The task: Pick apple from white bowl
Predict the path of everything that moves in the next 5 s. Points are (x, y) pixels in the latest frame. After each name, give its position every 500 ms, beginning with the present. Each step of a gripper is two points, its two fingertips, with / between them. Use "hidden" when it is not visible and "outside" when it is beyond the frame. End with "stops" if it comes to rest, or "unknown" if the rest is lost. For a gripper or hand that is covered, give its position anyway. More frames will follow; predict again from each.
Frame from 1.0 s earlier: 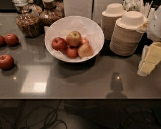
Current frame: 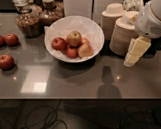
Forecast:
robot gripper: (128, 65)/(128, 22) (122, 64)/(123, 22) (113, 61)/(116, 21) (102, 57)/(106, 20) (91, 52)/(97, 19) (86, 51)/(90, 20) (81, 50)/(84, 21) (78, 48)/(80, 21) (79, 47)/(81, 21) (80, 50)/(80, 23) (76, 54)/(76, 27)

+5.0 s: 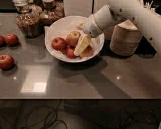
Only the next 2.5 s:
yellow-red apple: (74, 39) (74, 39) (73, 39) (73, 40) (75, 38) (77, 35)
robot gripper: (76, 54)/(76, 27) (74, 53)/(75, 29) (72, 49)/(73, 33) (72, 49)/(74, 34) (74, 47)/(75, 32) (76, 44)/(78, 28)

